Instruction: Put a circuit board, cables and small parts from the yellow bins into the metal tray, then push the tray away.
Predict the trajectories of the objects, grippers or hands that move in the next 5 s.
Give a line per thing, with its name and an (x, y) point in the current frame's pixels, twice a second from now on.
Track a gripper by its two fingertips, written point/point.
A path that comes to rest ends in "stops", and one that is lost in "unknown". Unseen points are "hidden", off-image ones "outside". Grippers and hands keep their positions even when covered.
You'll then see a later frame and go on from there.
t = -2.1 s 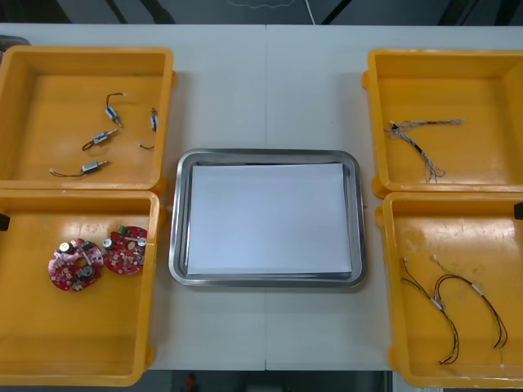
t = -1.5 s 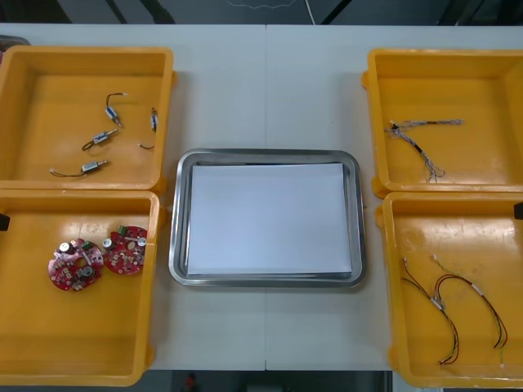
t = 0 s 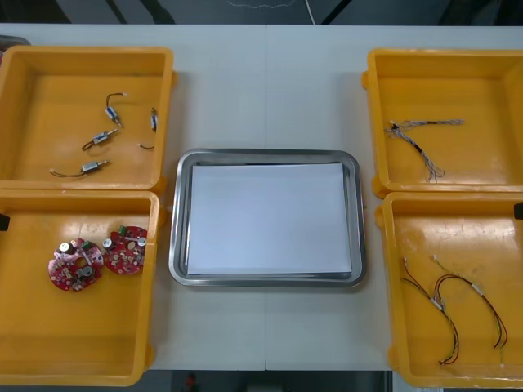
red, black and yellow cable: (476, 296) (476, 296) (476, 296) (476, 296) (476, 296) (476, 296) (476, 296) (476, 296) (476, 296) (475, 295) (482, 282)
robot's left gripper: (4, 226)/outside (4, 226)/outside (4, 226)/outside (4, 226)/outside (23, 242)/outside (33, 254)/(2, 249) (82, 261)/(58, 248) (98, 269)/(79, 252) (103, 274)/(86, 257) (105, 277)/(88, 260) (92, 272)/(86, 266)
robot's right gripper: (516, 213)/outside (516, 213)/outside (516, 213)/outside (516, 215)/outside (520, 257)/outside (509, 279)/outside (497, 292)/(520, 279) (476, 304)/(497, 291) (469, 305)/(490, 292) (475, 297)/(481, 293) (491, 287)/(491, 287)

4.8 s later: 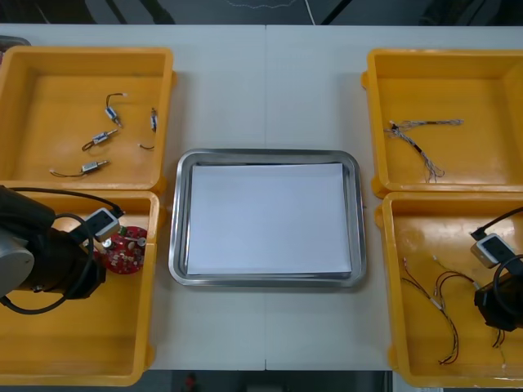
round red circuit board: (77, 265) (62, 261) (93, 255) (125, 250) (182, 248) (210, 245) (214, 245) stops
red, black and yellow cable: (475, 294) (494, 263) (502, 229) (511, 195) (504, 195) (502, 197) (488, 202) (459, 207) (387, 210) (331, 222) (309, 242)
robot's left gripper: (98, 273)/(93, 267) (82, 273)/(77, 267) (84, 264)/(79, 257) (143, 249)/(136, 243) (209, 245)/(200, 242) (239, 237)/(231, 235) (247, 243)/(222, 236) (245, 233)/(218, 226) (196, 179)/(165, 177) (124, 159)/(96, 153) (112, 149)/(90, 139)
robot's right gripper: (479, 294)/(479, 294) (507, 267)/(508, 266) outside outside (521, 201)/(521, 201) (521, 202)/(521, 202) (520, 203)/(520, 203) (470, 201)/(470, 201) (382, 197)/(382, 197) (316, 208)/(316, 208) (303, 236)/(303, 235)

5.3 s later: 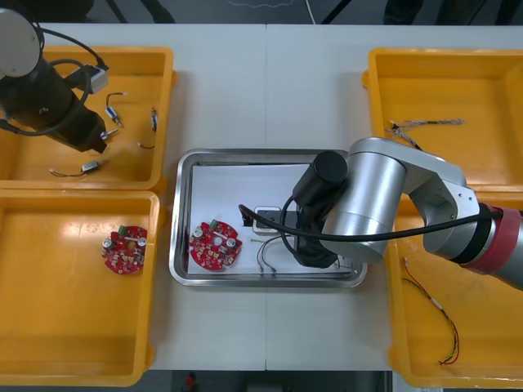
small metal solenoid with wire: (87, 168) (87, 168) (87, 167) (83, 168) (85, 165) (86, 150) (93, 132) (95, 121) (90, 120) (91, 137) (92, 142)
small metal solenoid with looped wire: (100, 139) (100, 139) (102, 144) (102, 144) (106, 139) (110, 133) (120, 126) (117, 118) (108, 114) (113, 119) (112, 120)
robot's left gripper: (103, 150)/(82, 141) (107, 165)/(86, 156) (108, 166)/(88, 156) (105, 171)/(86, 161) (102, 162)/(97, 160) (103, 149)/(98, 146) (110, 127)/(105, 124) (108, 106)/(102, 104) (107, 113)/(101, 111) (103, 132)/(98, 129) (105, 129)/(100, 127)
robot's right gripper: (302, 237)/(302, 237) (304, 254)/(305, 229) (308, 230)/(312, 203) (329, 184)/(338, 153) (390, 135)/(410, 109) (443, 128)/(469, 111) (448, 139)/(473, 129) (449, 124)/(474, 116) (442, 135)/(466, 129) (425, 140)/(447, 134) (414, 157)/(436, 151)

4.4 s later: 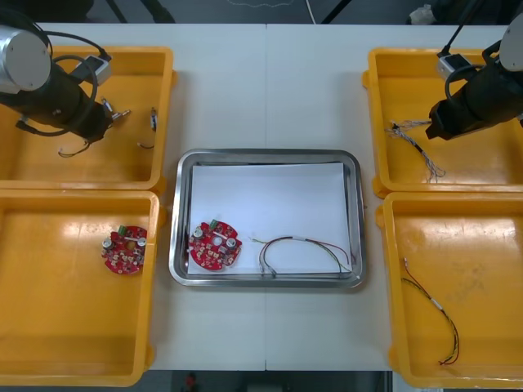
grey twisted cable: (418, 150) (418, 150) (418, 150) (419, 149) (440, 132) (451, 117) (454, 100) (460, 95) stops
small metal solenoid with wire: (91, 136) (92, 141) (93, 146) (93, 148) (92, 148) (90, 148) (89, 146) (103, 144) (149, 161) (195, 188) (208, 197)
robot's left gripper: (104, 132)/(99, 130) (104, 128)/(99, 125) (106, 146)/(100, 143) (114, 150)/(94, 139) (109, 151)/(90, 139) (104, 156)/(94, 150) (100, 152)/(95, 148) (109, 140)/(103, 136) (153, 159)/(145, 157) (198, 185)/(191, 182) (212, 196)/(206, 193)
robot's right gripper: (428, 137)/(451, 130) (416, 155)/(437, 149) (412, 159)/(432, 153) (422, 155)/(423, 155) (444, 135)/(445, 134) (458, 112)/(459, 112) (456, 102)/(457, 102) (466, 98)/(466, 98) stops

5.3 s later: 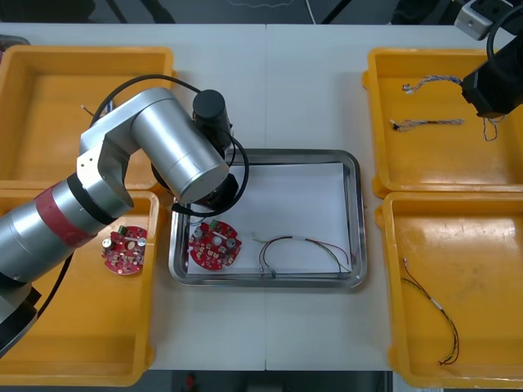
grey twisted cable: (462, 95) (457, 94) (402, 112) (348, 162) (311, 193) (299, 195) stops
small metal solenoid with wire: (107, 109) hidden hidden hidden (107, 109) (107, 109) (107, 109) (107, 109) (107, 109) (112, 107) (110, 97)
robot's left gripper: (219, 199)/(203, 193) (224, 187)/(200, 180) (192, 150)/(165, 148) (137, 122)/(109, 124) (116, 99)/(89, 104) (104, 90)/(78, 93) (116, 92)/(93, 96) (125, 97)/(102, 99) (126, 107)/(106, 109) (125, 113)/(118, 113) (121, 101)/(112, 101)
robot's right gripper: (468, 98)/(468, 97) (463, 96)/(463, 96) (406, 114)/(406, 113) (348, 168)/(349, 168) (308, 188)/(308, 187) (307, 190)/(307, 189) (310, 204)/(312, 180) (323, 190)/(327, 163) (351, 130)/(364, 102) (400, 125)/(426, 109) (450, 155)/(481, 150)

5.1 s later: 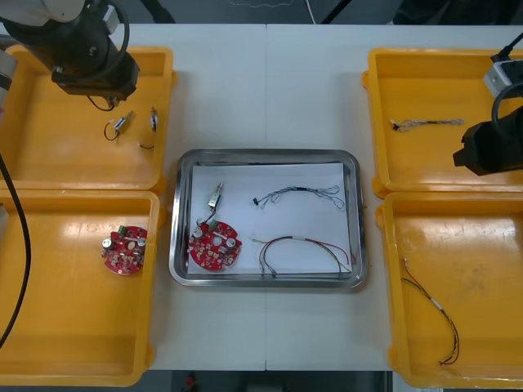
small metal solenoid with wire: (110, 95) (152, 127) (194, 160) (228, 187) (227, 193) stops
robot's left gripper: (123, 99)/(114, 98) (179, 115)/(170, 116) (228, 162)/(219, 162) (240, 189)/(231, 188) (251, 192)/(226, 188) (227, 152)/(198, 153) (159, 121)/(129, 121) (90, 155)/(59, 155) (46, 213)/(14, 212) (49, 216)/(19, 217) (48, 218)/(18, 218)
robot's right gripper: (457, 162)/(488, 158) (492, 192)/outside (495, 212)/outside (498, 216)/outside (499, 217)/outside (494, 212)/outside (425, 201)/(452, 193) (337, 226)/(359, 205) (294, 277)/(305, 249) (265, 295)/(271, 266) (262, 306)/(266, 278)

